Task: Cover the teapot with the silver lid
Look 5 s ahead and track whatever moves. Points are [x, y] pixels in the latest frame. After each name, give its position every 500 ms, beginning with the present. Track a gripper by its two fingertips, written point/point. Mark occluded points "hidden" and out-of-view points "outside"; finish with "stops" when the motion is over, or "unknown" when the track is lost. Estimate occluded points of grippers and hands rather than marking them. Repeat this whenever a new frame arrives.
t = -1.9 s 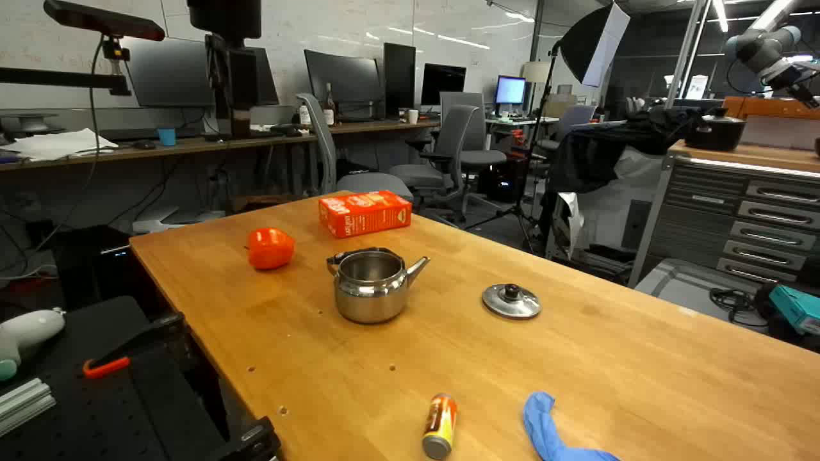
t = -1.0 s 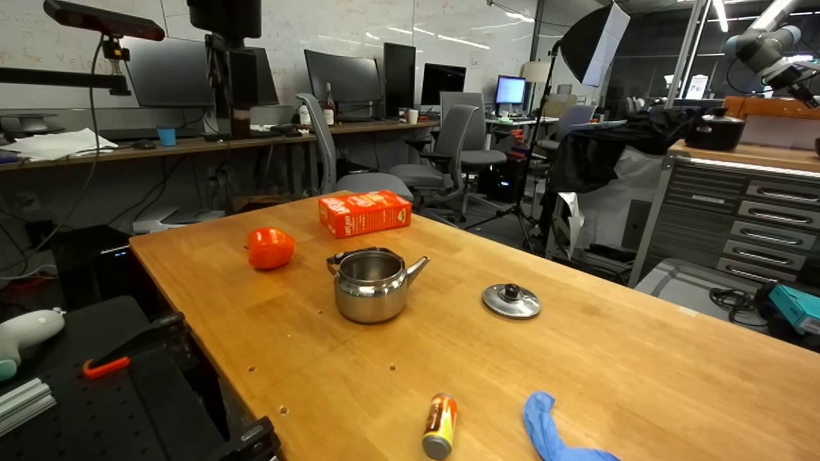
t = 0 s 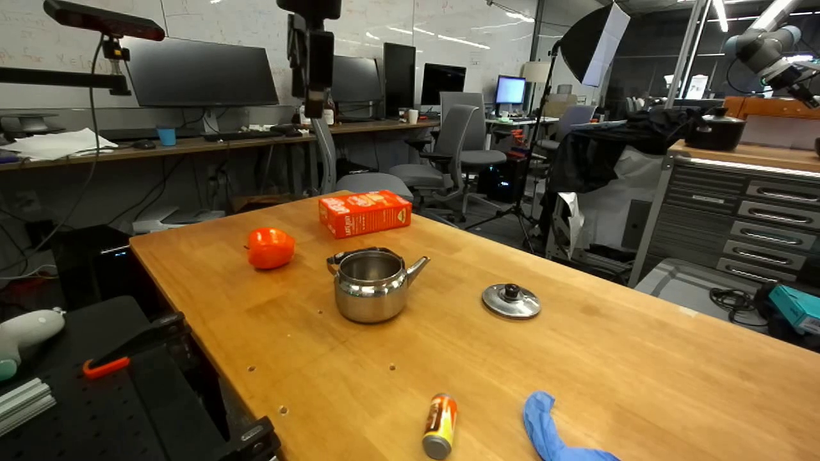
gripper: [313, 117]/[300, 98] [363, 133]/[350, 114] [406, 151]/[397, 132] [447, 169]/[438, 151] [468, 189]/[459, 171] [478, 215]/[470, 194] [501, 234]/[499, 211] [521, 254]/[523, 232] [511, 278]/[515, 256] [509, 278]/[514, 256] [517, 280]/[520, 258]

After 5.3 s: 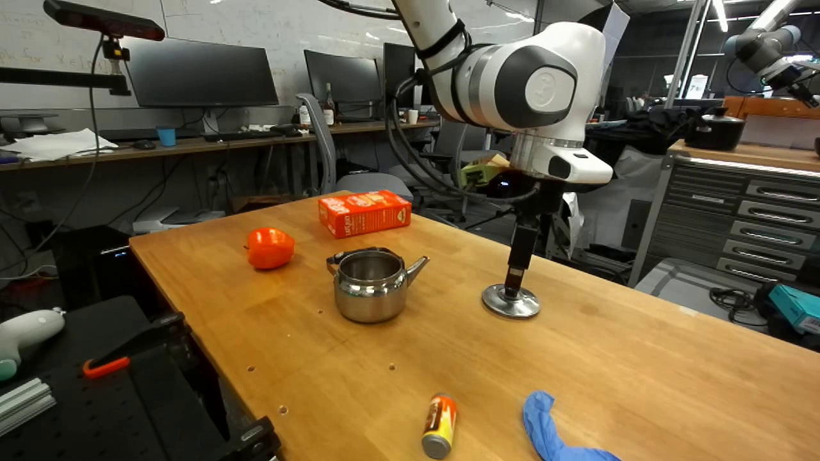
silver lid with black knob: [511, 301] [511, 301] [511, 301] [511, 300] [510, 297] [509, 294] [509, 276] [495, 251] [452, 249] [416, 249] [391, 243]
gripper: [513, 288]/[516, 266] [508, 293]/[511, 271] [506, 298]/[510, 275] [507, 301]/[511, 279] [508, 303]/[511, 291] [508, 297]/[509, 290] [508, 273]/[509, 266] [497, 245]/[497, 238] [451, 244]/[451, 238] [411, 246]/[410, 240] [389, 239]/[388, 232]

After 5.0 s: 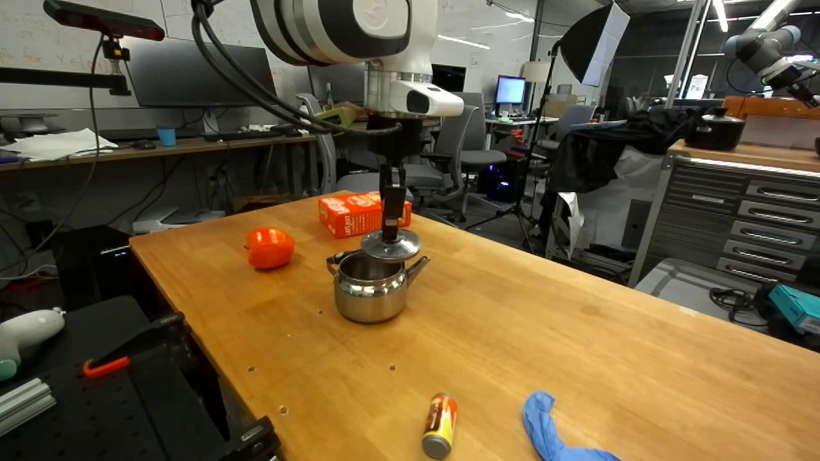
silver lid with black knob: [391, 243] [378, 252] [375, 262] [372, 264] [366, 262] [364, 261] [358, 263] [350, 266] [349, 269] stops
stainless steel teapot: [373, 286] [373, 286] [373, 286] [370, 288] [364, 287] [362, 287] [357, 288] [351, 290] stops
gripper: [389, 239]/[388, 232] [377, 245]/[375, 238] [375, 256]/[372, 250] [373, 258]/[369, 252] [368, 257]/[362, 251] [365, 256]/[360, 250] [358, 259]/[352, 252] [351, 261]/[345, 254] [345, 264]/[340, 257] [352, 267]/[348, 260] [353, 268]/[349, 261]

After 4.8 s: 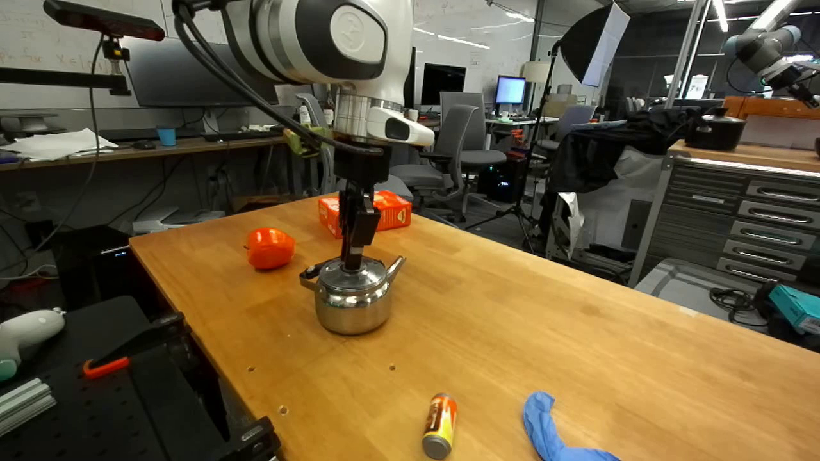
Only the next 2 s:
gripper: [353, 268]/[349, 261] [356, 268]/[347, 255] [368, 235]/[350, 216] [369, 173]/[343, 158] [359, 132]/[322, 122]

